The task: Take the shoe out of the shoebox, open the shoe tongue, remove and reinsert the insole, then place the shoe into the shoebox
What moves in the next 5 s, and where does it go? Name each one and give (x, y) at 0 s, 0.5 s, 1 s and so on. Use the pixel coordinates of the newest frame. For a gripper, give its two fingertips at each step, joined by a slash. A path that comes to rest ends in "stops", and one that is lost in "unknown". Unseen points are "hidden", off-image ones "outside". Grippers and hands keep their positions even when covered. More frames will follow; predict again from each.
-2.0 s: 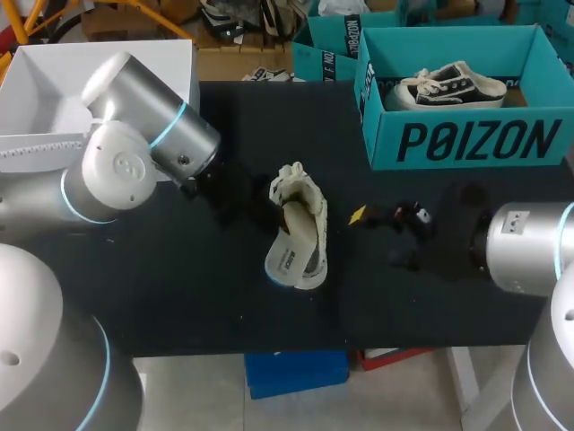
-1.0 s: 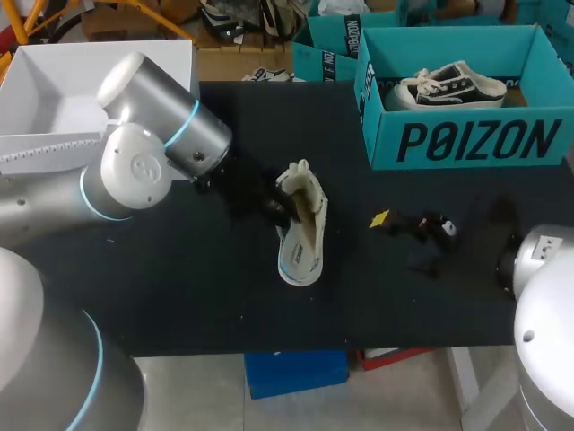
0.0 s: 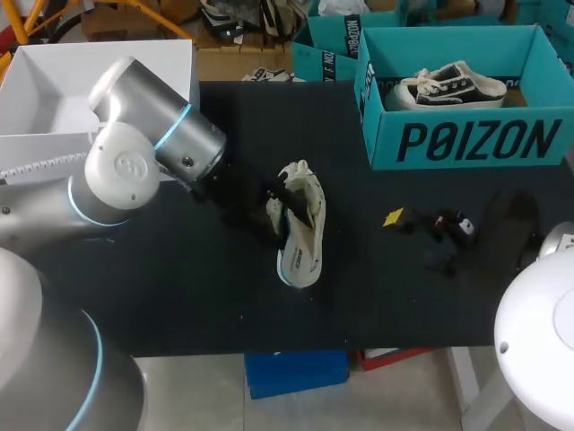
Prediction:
white insole with blue underside: (300, 240) (303, 239) (303, 237) (302, 233) (303, 229) stops
robot's left gripper: (313, 228)/(291, 247) (296, 242)/(296, 243) (296, 240)/(295, 240) (291, 238)/(291, 238) (293, 228)/(292, 228) (309, 224)/(293, 240) (304, 240)/(290, 253) (296, 250)/(295, 251) (294, 245)/(293, 246) (295, 241)/(294, 242) (307, 237)/(295, 246)

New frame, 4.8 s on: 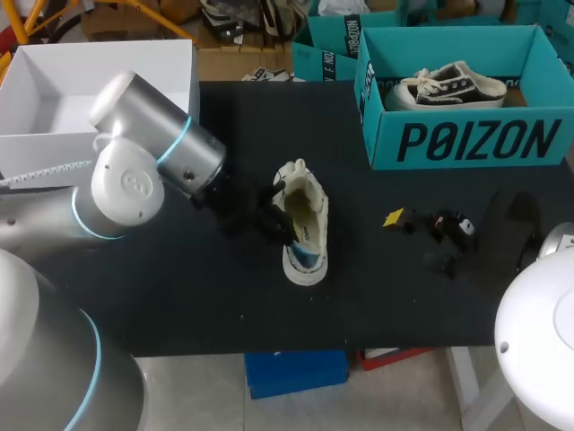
robot's left gripper: (299, 241)/(296, 242) (313, 219)/(288, 242) (292, 229)/(283, 235) (284, 241)/(284, 241) (295, 250)/(295, 250) (297, 257)/(297, 257) (305, 253)/(305, 253) (299, 226)/(293, 227) (279, 193)/(279, 193) (282, 173)/(282, 173) (294, 172)/(294, 172)

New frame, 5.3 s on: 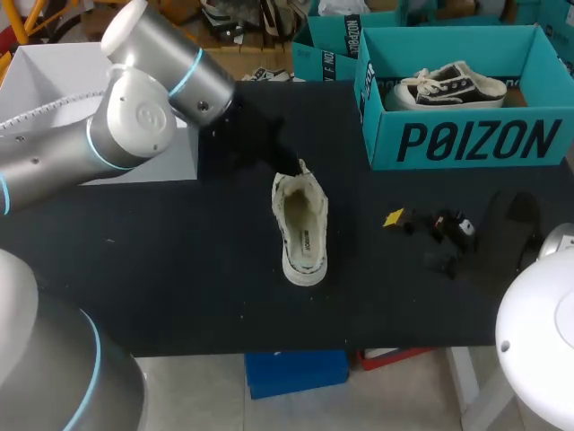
robot's left gripper: (303, 175)/(303, 175) (297, 196)/(297, 196) (289, 190)/(289, 190) (290, 179)/(290, 179) (313, 181)/(313, 181) (298, 203)/(298, 203) (300, 197)/(300, 197) (280, 182)/(273, 186) (278, 192)/(244, 209) (283, 199)/(246, 212) (286, 209)/(254, 218)

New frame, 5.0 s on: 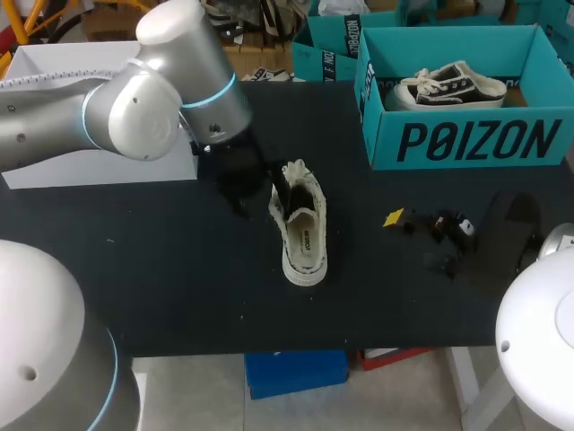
black and cream canvas sneaker: (300, 222) (300, 222) (300, 222) (300, 222) (302, 215) (292, 183) (275, 134) (209, 92) (138, 79) (95, 74) (89, 77)
white insole with blue underside: (303, 230) (303, 230) (303, 230) (303, 230) (305, 223) (294, 192) (279, 141) (216, 96) hidden hidden hidden
robot's left gripper: (286, 209)/(254, 218) (288, 217)/(262, 222) (293, 219)/(272, 223) (285, 225)/(283, 226) (288, 217)/(286, 217) (277, 183)/(276, 183) (259, 131)/(257, 132) (191, 94)/(190, 95) (124, 92)/(123, 93) (88, 90)/(88, 92) (84, 93)/(84, 95)

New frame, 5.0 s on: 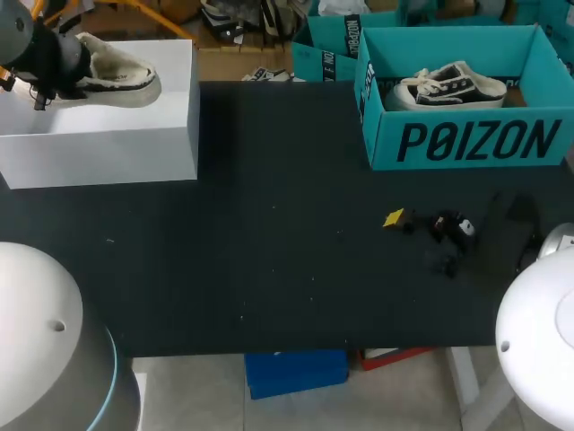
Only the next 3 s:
black and cream canvas sneaker: (89, 76) (84, 81) (84, 84) (84, 87) (87, 94) (92, 105) (97, 116)
robot's left gripper: (84, 93)/(84, 94) (80, 97)/(79, 99) (80, 97)/(80, 99) (79, 98)/(79, 99) (92, 116)/(92, 117) (96, 126)/(96, 128) (97, 128)/(96, 132)

